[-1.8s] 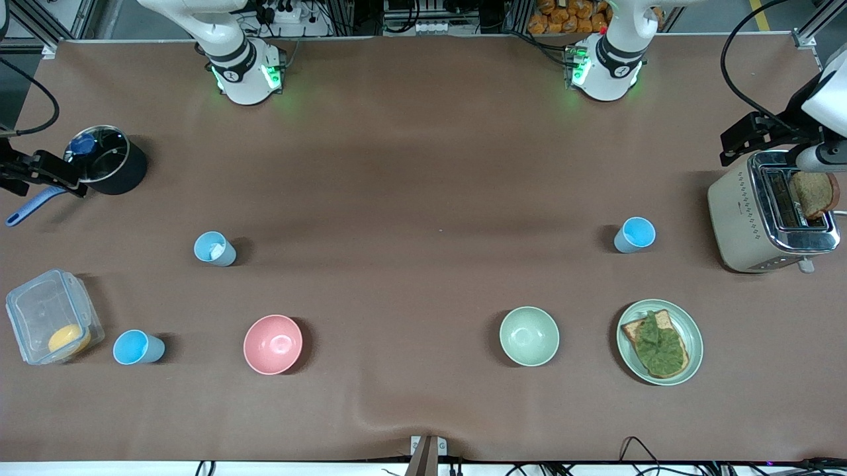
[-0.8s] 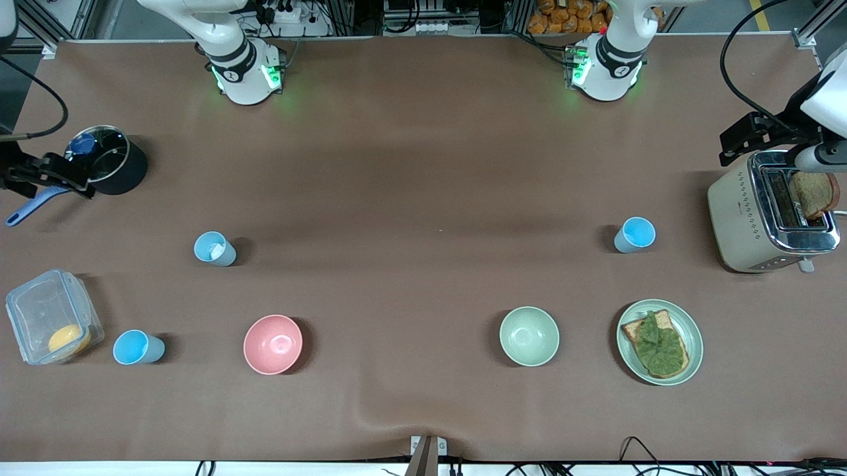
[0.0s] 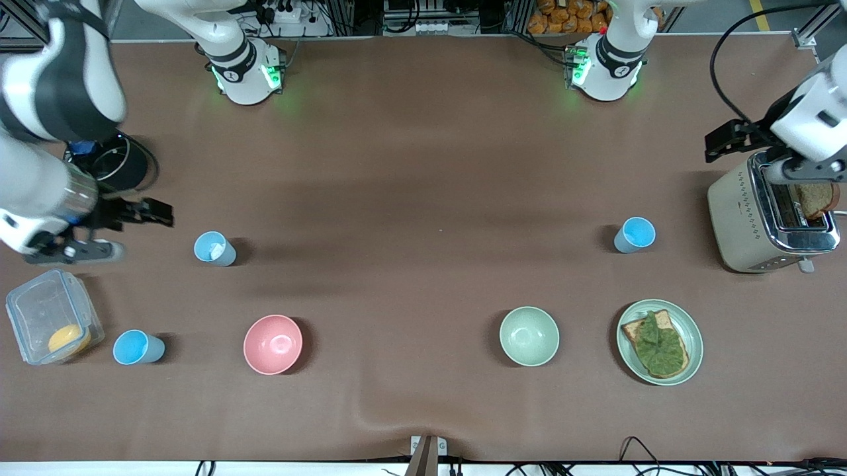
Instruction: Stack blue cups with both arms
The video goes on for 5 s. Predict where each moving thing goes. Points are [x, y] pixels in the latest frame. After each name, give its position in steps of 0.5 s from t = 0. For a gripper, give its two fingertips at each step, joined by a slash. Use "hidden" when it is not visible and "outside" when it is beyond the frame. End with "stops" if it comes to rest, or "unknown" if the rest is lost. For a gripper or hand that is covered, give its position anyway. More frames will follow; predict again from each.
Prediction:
light blue cup with white patch inside: [214, 249] [214, 249] [214, 249] [214, 249] [220, 249] [232, 247] hidden hidden hidden hidden [410, 197]
blue cup: [634, 235] [634, 235] [634, 235] [634, 235] [634, 235] [634, 235] [639, 237] [627, 234] [580, 223] [553, 215] [508, 200]
robot's left gripper: [710, 158]/[766, 157] [688, 177]/[736, 174] [664, 206]/[705, 203] [650, 234]/[686, 230] [640, 239]/[675, 236] [642, 241]/[659, 239] [666, 247]/[668, 247] [640, 233]/[641, 233] [589, 222]/[590, 222] [567, 215]/[568, 214] [520, 198]/[521, 198]
robot's right gripper: [121, 225]/[168, 221] [169, 249]/[209, 245] [202, 252]/[237, 248] [216, 249]/[242, 246] [232, 249]/[233, 248] [246, 245]/[248, 245] [356, 213]/[357, 213] [408, 206]/[409, 206] [418, 199]/[423, 200] [410, 198]/[441, 204] [360, 214]/[399, 221]

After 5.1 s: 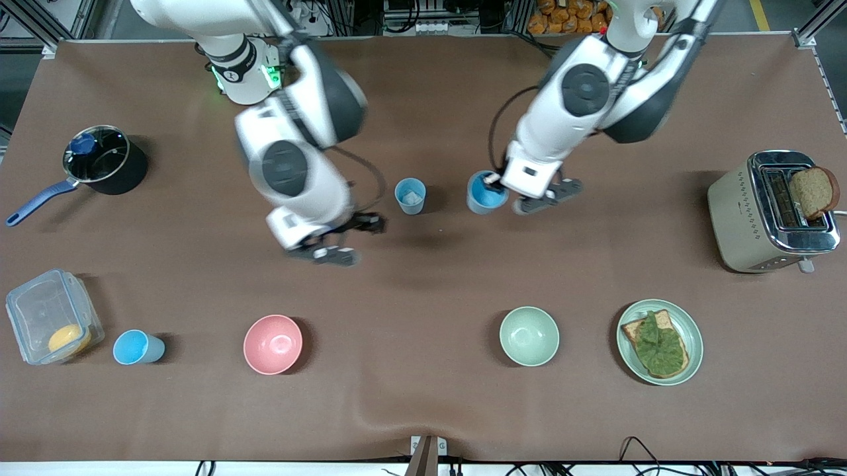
blue cup: [486, 193] [413, 176] [408, 186] stops
robot's left gripper: [497, 190]/[498, 189] [428, 170]/[429, 170] [418, 178]/[419, 178] [421, 181]/[422, 180] [416, 183]/[424, 180] [408, 206]/[440, 191] [489, 241]/[527, 221] [579, 235]/[625, 223] [657, 206]/[713, 199] [709, 161]/[769, 153] [712, 147]/[772, 146]
robot's right gripper: [330, 224]/[371, 230] [193, 239]/[237, 243] [100, 214]/[144, 214] [95, 209]/[146, 207] [95, 210]/[146, 208] [86, 198]/[136, 198] [72, 199]/[123, 200] stops

